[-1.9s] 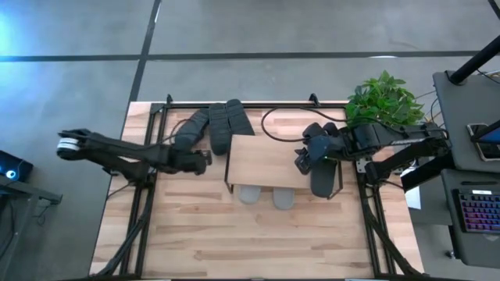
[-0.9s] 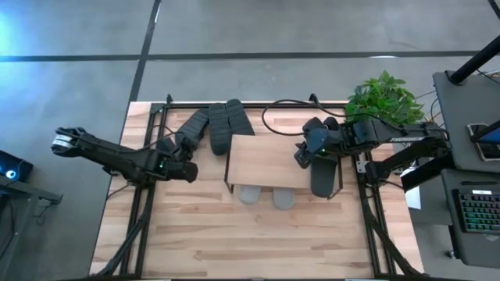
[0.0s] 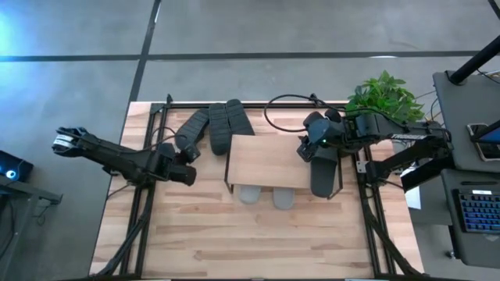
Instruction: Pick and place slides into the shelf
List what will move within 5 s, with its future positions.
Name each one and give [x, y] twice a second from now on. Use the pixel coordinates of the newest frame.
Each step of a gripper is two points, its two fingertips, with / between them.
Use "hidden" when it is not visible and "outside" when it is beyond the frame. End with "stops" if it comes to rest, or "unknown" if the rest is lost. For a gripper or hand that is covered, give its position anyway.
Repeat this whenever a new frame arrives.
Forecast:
black slide sandal: [190, 131] [190, 131] [190, 131] [190, 130] [190, 129] [192, 128] [201, 123] [214, 115] [227, 107] [250, 148] [255, 215]
robot's left gripper: [189, 155]/[192, 153] [182, 159]/[189, 153] [179, 152]/[186, 146] [177, 149]/[183, 142] [177, 143]/[182, 137] [181, 141]/[185, 137] [186, 140]/[187, 139] [188, 128]/[189, 128] [193, 102]/[194, 102] [223, 148]/[223, 149] [233, 208]/[233, 210]
robot's right gripper: [299, 136]/[306, 128] [298, 136]/[305, 128] [299, 136]/[305, 128] [298, 136]/[305, 128] [298, 136]/[305, 128] [299, 135]/[305, 126] [299, 134]/[305, 126] [299, 135]/[306, 126] [300, 133]/[306, 124] [307, 114]/[315, 105] [305, 106]/[313, 97]

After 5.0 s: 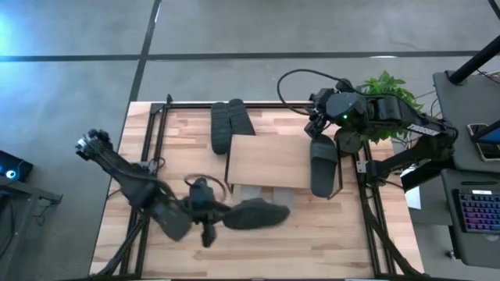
black slide sandal: [255, 215] [252, 238] [250, 240] [252, 243] [252, 243] [252, 243] [258, 252] [260, 253] [260, 255] [249, 232] [247, 226]
robot's left gripper: [233, 208]/[233, 210] [239, 241]/[239, 242] [232, 248]/[235, 256] [240, 250]/[244, 263] [242, 272]/outside [228, 220]/[237, 227] [241, 249]/[248, 259] [239, 268]/[245, 277] [233, 263]/[240, 271] [217, 225]/[226, 231] [216, 221]/[225, 227]
robot's right gripper: [305, 106]/[313, 97] [298, 111]/[305, 101] [293, 116]/[298, 106] [296, 111]/[301, 101] [298, 107]/[304, 97] [299, 105]/[304, 94] [300, 102]/[306, 92] [301, 101]/[307, 91] [301, 101]/[307, 91] [300, 100]/[306, 91] [301, 109]/[306, 99]

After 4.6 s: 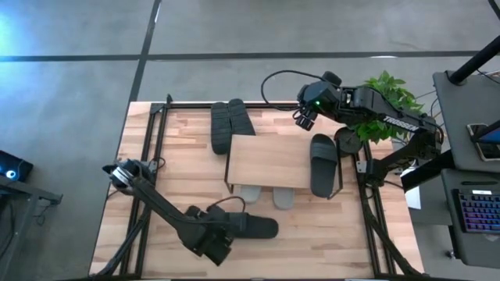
black slide sandal: [247, 226] [247, 226] [247, 226] [244, 227] [232, 227] [224, 226] stops
robot's left gripper: [212, 220]/[221, 226] [214, 225]/[223, 231] [237, 228]/[247, 232] [254, 234]/[262, 240] [218, 230]/[227, 236] [222, 225]/[229, 234] [217, 219]/[223, 229] [218, 210]/[224, 220] [221, 216]/[227, 226] [219, 212]/[225, 221] [220, 211]/[223, 216]

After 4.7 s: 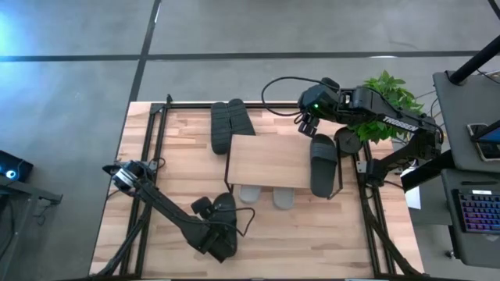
black slide sandal: [224, 226] [225, 232] [225, 239] [258, 187] [288, 147] [293, 162] [290, 158] [291, 158] [292, 158] [295, 162] [298, 167]
robot's left gripper: [218, 210]/[224, 219] [220, 215]/[221, 216] [219, 222]/[219, 222] [246, 158]/[246, 158] [278, 131]/[278, 131] [287, 145]/[287, 146] [287, 139]/[292, 149] [282, 135]/[288, 147] [277, 135]/[279, 138] [286, 146]/[286, 148] [287, 147]/[288, 148]
robot's right gripper: [302, 110]/[307, 100] [302, 111]/[307, 101] [302, 111]/[306, 101] [308, 96]/[315, 86] [336, 89]/[345, 79] [338, 89]/[347, 80] [330, 92]/[339, 82] stops

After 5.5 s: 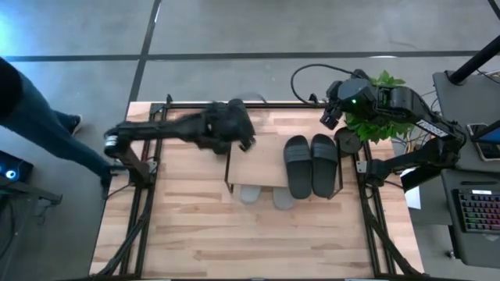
robot's left gripper: [240, 120]/[241, 121] [202, 105]/[208, 107] [198, 112]/[204, 113] [205, 112]/[210, 111] [211, 116]/[215, 114] [213, 118]/[217, 117] [217, 119]/[218, 119] [211, 112]/[212, 112] [202, 117]/[202, 117] [210, 117]/[215, 116] [215, 116]/[220, 114]
robot's right gripper: [324, 98]/[332, 88] [303, 80]/[311, 70] [272, 97]/[278, 90] [272, 88]/[278, 81] [272, 89]/[278, 82] [273, 90]/[279, 83] [273, 89]/[279, 83] [273, 89]/[279, 83] [272, 88]/[278, 82] [273, 90]/[280, 84] [275, 92]/[282, 85]

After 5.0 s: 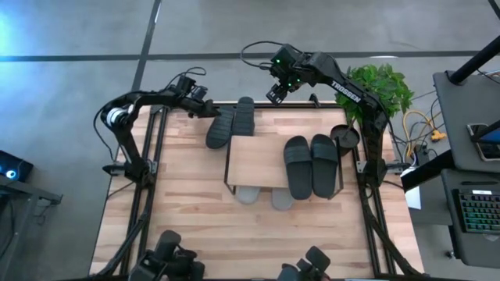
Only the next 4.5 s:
black slide sandal: [220, 127] [221, 128] [223, 130] [209, 113] [195, 114] [189, 129] [191, 143] [191, 150] stops
robot's left gripper: [215, 116]/[220, 114] [218, 121]/[222, 119] [221, 120]/[223, 119] [209, 109]/[210, 110] [189, 113]/[190, 116] [188, 119]/[188, 121] [199, 145]/[199, 148] [199, 163]/[205, 172] [183, 150]/[191, 154] [180, 148]/[187, 153]

